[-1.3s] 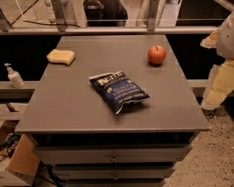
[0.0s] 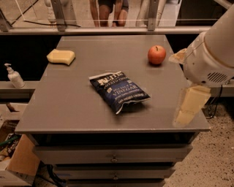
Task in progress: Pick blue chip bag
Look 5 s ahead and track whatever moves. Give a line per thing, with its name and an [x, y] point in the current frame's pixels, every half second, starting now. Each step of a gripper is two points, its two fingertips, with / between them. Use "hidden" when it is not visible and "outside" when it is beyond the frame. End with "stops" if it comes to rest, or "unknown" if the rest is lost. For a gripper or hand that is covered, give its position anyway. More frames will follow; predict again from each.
blue chip bag: [119, 91] [119, 91] [119, 91] [119, 91] [119, 91] [119, 92] [118, 89] [117, 85] [113, 87] [112, 76] [111, 65]
robot gripper with yellow fingers: [170, 59]/[178, 125] [147, 67]/[156, 130] [124, 76]/[134, 135] [123, 74]/[133, 133] [121, 68]/[129, 125] [117, 70]/[123, 117] [115, 79]/[118, 106] [113, 88]/[114, 98] [109, 88]/[109, 96] [108, 72]/[107, 81] [107, 56]/[106, 66]

